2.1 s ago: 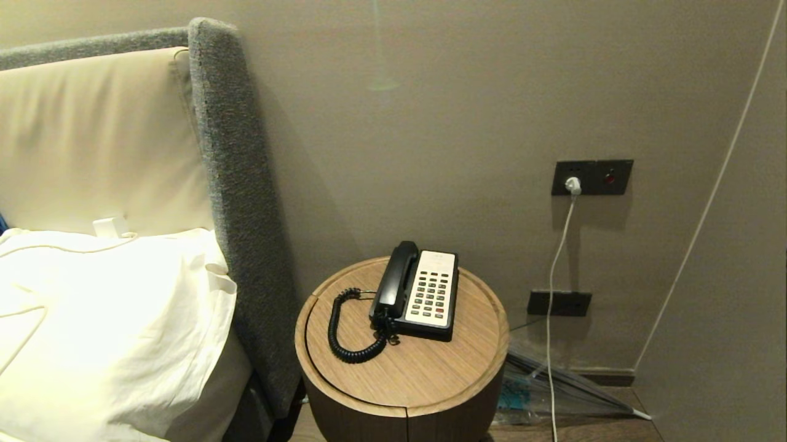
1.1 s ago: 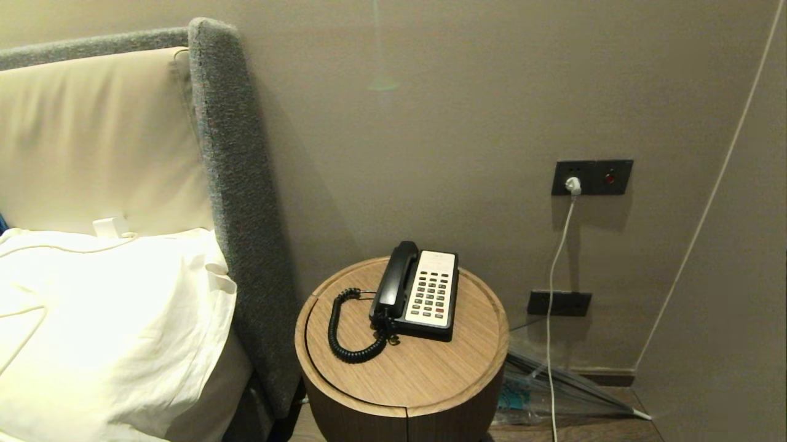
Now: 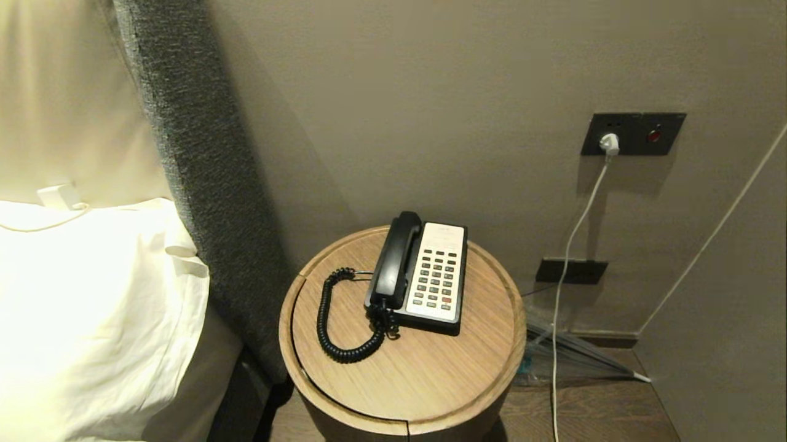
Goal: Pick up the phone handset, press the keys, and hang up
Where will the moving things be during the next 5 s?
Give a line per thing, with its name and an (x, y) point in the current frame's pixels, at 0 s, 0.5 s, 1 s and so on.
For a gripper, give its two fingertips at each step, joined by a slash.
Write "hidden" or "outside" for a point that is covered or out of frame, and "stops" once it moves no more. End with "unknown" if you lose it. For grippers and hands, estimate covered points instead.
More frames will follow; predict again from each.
black phone handset: (395, 260) (395, 251) (395, 243) stops
telephone base with keypad: (418, 276) (419, 269) (422, 264) stops
robot's left gripper: outside outside outside outside outside outside (143, 238)/(144, 238) (319, 228)/(322, 228) (334, 227)/(380, 233) (346, 223)/(416, 241) (343, 232)/(420, 257)

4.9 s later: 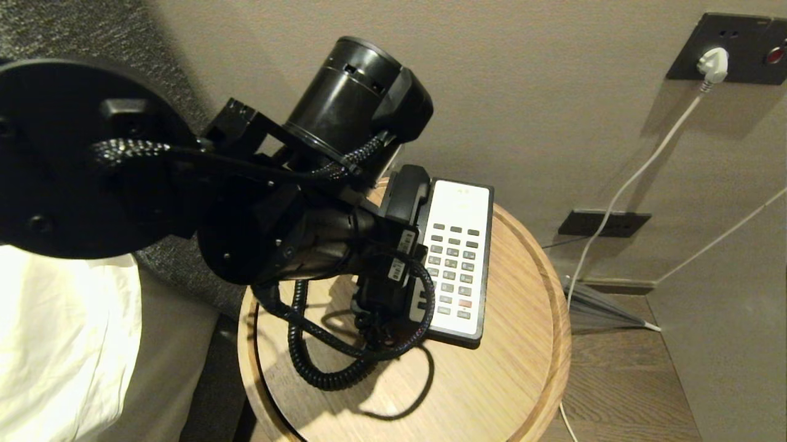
black phone handset: (395, 239) (395, 239) (395, 239) (395, 239) (395, 239) (395, 239) (393, 239) (387, 229) (374, 203) (327, 195) (212, 220)
robot's left gripper: (345, 232)/(422, 255) (347, 231)/(425, 257) (350, 224)/(429, 247) (353, 225)/(430, 248) (351, 219)/(429, 238) (350, 219)/(427, 238) (377, 225)/(405, 232) (375, 223)/(403, 229) (370, 197)/(401, 202) (321, 163)/(356, 160) (163, 211)/(182, 184)

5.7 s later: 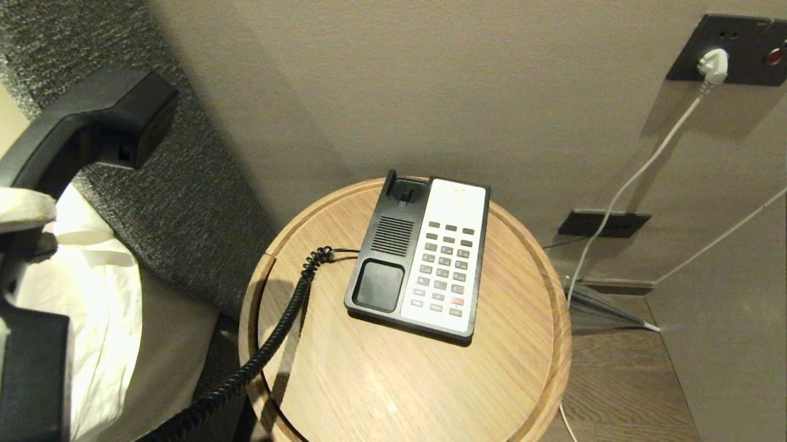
black phone handset: (59, 254) (56, 245) (54, 224) (62, 214) (75, 223) (71, 233) (67, 243) (63, 254) (57, 266) (51, 277) (48, 275)
robot's left gripper: (53, 237)/(50, 206) (50, 234)/(49, 210) (53, 202)/(49, 171) (59, 195)/(56, 163) (79, 203)/(81, 174) (66, 220)/(67, 194) (65, 234)/(67, 211) (57, 239)/(59, 217) (53, 252)/(54, 232) (47, 268)/(48, 251) (43, 267)/(43, 249)
robot's right gripper: outside outside outside outside (660, 193)/(661, 193) (529, 226)/(531, 226) (483, 258)/(485, 258) (469, 261)/(470, 261) stops

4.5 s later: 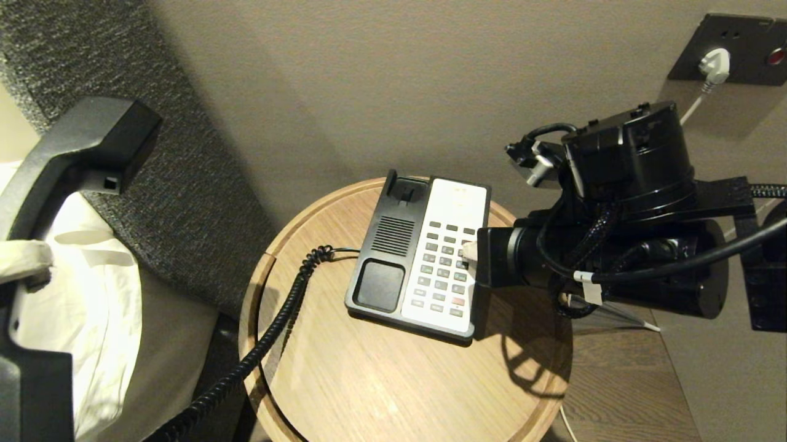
black phone handset: (52, 277) (48, 275) (48, 277) (48, 280) (49, 292) (45, 296) (43, 295) stops
robot's left gripper: (48, 268)/(48, 251) (43, 267)/(43, 249) (43, 266)/(43, 249) (44, 270)/(43, 253) (45, 282)/(45, 267) (41, 286)/(41, 271) (40, 285)/(40, 271) (36, 282)/(35, 267) stops
robot's right gripper: (466, 253)/(468, 252) (465, 257)/(466, 256) (463, 262)/(464, 262) (463, 268)/(464, 268) (467, 269)/(468, 269) (464, 271)/(466, 270) (464, 276)/(466, 276) (463, 284)/(464, 283) (464, 284)/(466, 283) (462, 287)/(463, 286) (461, 290)/(463, 290)

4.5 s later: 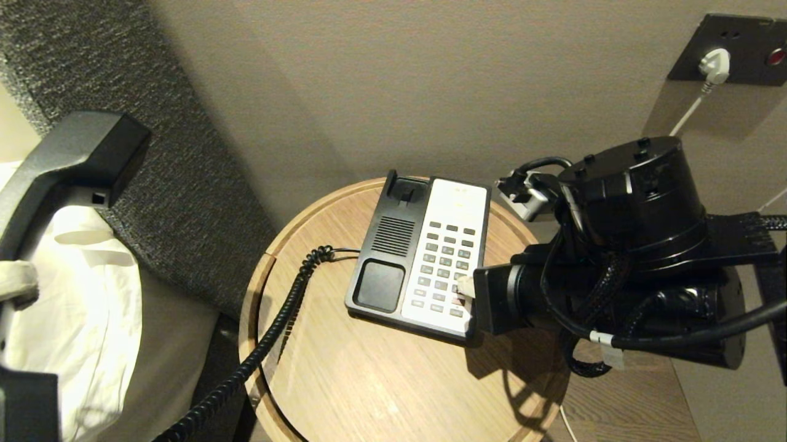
black phone handset: (39, 296) (38, 294) (36, 293) (36, 293) (36, 293) (35, 294) (33, 293) (33, 293) (91, 279) (196, 249) (292, 224)
robot's left gripper: (36, 286)/(34, 271) (34, 284)/(32, 269) (32, 283)/(29, 268) (30, 285)/(27, 270) (30, 285)/(27, 270) (31, 285)/(27, 271) (30, 286)/(27, 271) (29, 286)/(26, 271) (40, 292)/(40, 278) (126, 239)/(142, 223) (288, 206)/(321, 202)
robot's right gripper: (462, 287)/(463, 287) (461, 291)/(462, 290) (459, 294)/(460, 294) (460, 293)/(461, 293) (461, 295)/(463, 294) (458, 309)/(459, 308) (458, 312)/(460, 311) (458, 318)/(460, 318) (465, 314)/(466, 314) (491, 288)/(493, 287) (548, 268)/(550, 268)

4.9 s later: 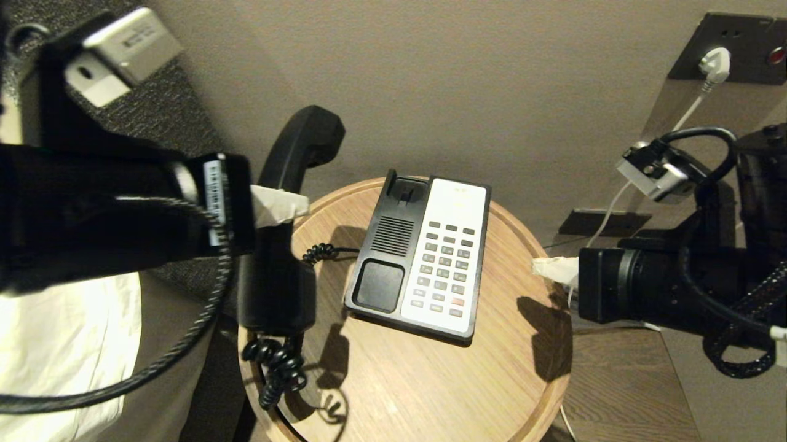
black phone handset: (288, 223) (320, 231) (352, 239) (383, 245) (384, 240) stops
robot's left gripper: (270, 209)/(302, 204) (347, 229)/(379, 234) (364, 226)/(395, 232) (367, 232)/(396, 239) (368, 218)/(397, 224) (372, 223)/(401, 230) (375, 227)/(403, 233) (378, 229)/(406, 235) (372, 219)/(424, 230) (350, 203)/(419, 213) (362, 197)/(366, 197)
robot's right gripper: (537, 269)/(539, 269) (618, 267)/(619, 267) (659, 302)/(661, 302) (681, 310)/(683, 310) (685, 309)/(686, 309) (686, 311)/(687, 311) (686, 312)/(688, 312) (688, 316)/(689, 316) (690, 325)/(692, 325) (694, 347)/(696, 347) (679, 329)/(681, 329)

